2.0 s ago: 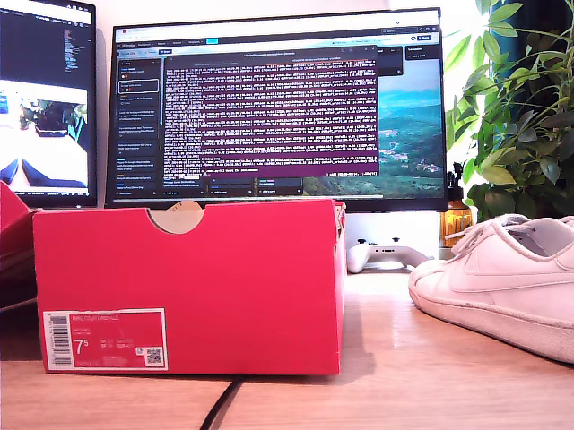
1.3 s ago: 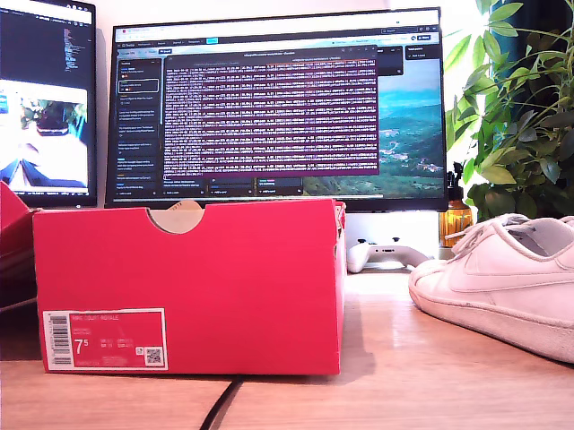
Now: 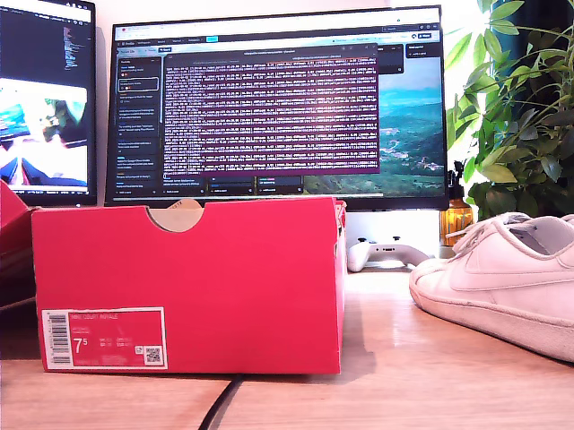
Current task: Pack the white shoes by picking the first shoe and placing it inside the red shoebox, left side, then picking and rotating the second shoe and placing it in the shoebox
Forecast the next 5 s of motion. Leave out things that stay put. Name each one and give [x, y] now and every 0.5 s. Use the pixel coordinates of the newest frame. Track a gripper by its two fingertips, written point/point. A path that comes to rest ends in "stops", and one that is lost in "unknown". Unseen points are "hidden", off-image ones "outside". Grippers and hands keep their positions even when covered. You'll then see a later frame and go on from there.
white sneaker: [522, 287] [522, 287] [522, 287] [522, 287] [522, 287] [518, 228] [367, 100] [250, 105] [231, 197] [220, 224] [209, 251]
right gripper: outside outside [544, 172]/[554, 165] [520, 210]/[552, 197] [508, 311]/[538, 282] [453, 233]/[480, 219] [341, 75]/[364, 77] [231, 76]/[252, 85] [200, 172]/[221, 180] [185, 193]/[208, 201] [169, 214]/[195, 221]

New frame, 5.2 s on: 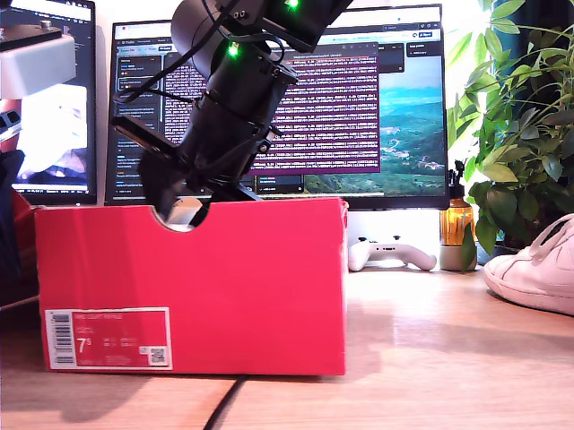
white sneaker: [554, 267] [554, 267] [554, 267] [554, 267] [554, 267] [554, 267] [554, 267] [554, 267] [550, 263] [521, 215] [460, 74]
left gripper: [20, 280]/[13, 274] [20, 280]/[13, 274] [20, 281]/[13, 275] [21, 282]/[13, 276] [23, 282]/[16, 276] [25, 282]/[18, 276] [27, 282]/[20, 276] [28, 282]/[21, 276] stops
right gripper: [163, 222]/[190, 229] [162, 200]/[200, 208] [264, 165]/[300, 170] [381, 129]/[413, 129] outside outside outside outside outside outside [528, 69]/[547, 65]

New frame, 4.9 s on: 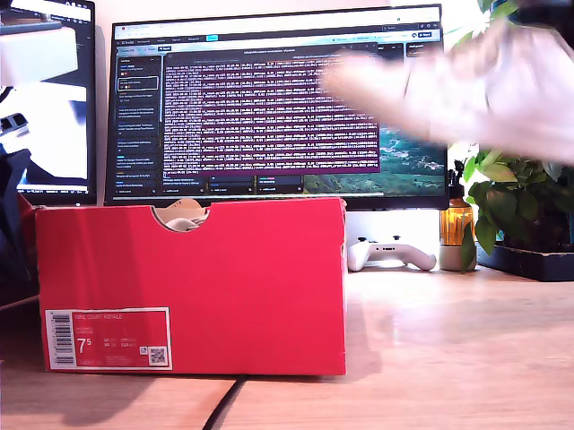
white sneaker: [205, 267] [205, 267] [205, 267] [206, 267] [208, 267] [214, 268] [222, 269] stops
white sneaker: [480, 95] [374, 38] [309, 85] [294, 150] [294, 193] [293, 237] [291, 265] stops
red shoebox: [193, 288] [193, 288] [193, 288] [194, 288] [197, 288] [205, 288] [215, 289] stops
left gripper: [30, 282]/[23, 276] [32, 282]/[25, 276] [32, 282]/[25, 276] [32, 282]/[25, 276] [32, 282]/[25, 276] [32, 282]/[25, 276] [32, 282]/[25, 276] [31, 282]/[24, 276] outside outside [57, 96]/[62, 90]
right gripper: [552, 90]/[570, 79] [418, 26]/[437, 33] [337, 63]/[355, 72] [317, 124]/[334, 132] [309, 167]/[326, 174] [299, 197]/[312, 199] [300, 199]/[309, 194] [328, 187]/[335, 184] [362, 181]/[369, 179] [401, 177]/[406, 176] [456, 183]/[461, 182]

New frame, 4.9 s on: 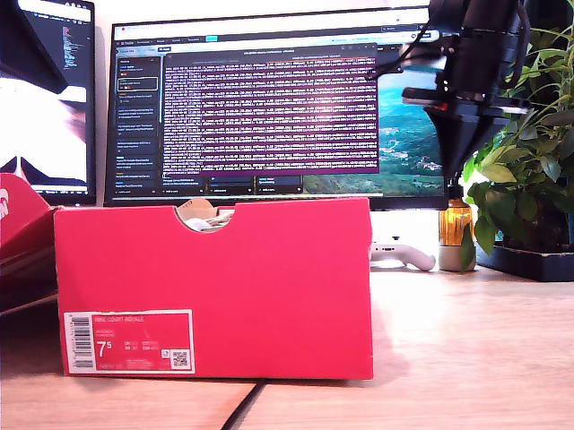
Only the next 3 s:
left gripper: [61, 91]/[65, 85] [43, 113]/[48, 107] outside outside outside outside outside
right gripper: [446, 185]/[450, 184] [496, 176]/[502, 174] outside outside outside outside outside

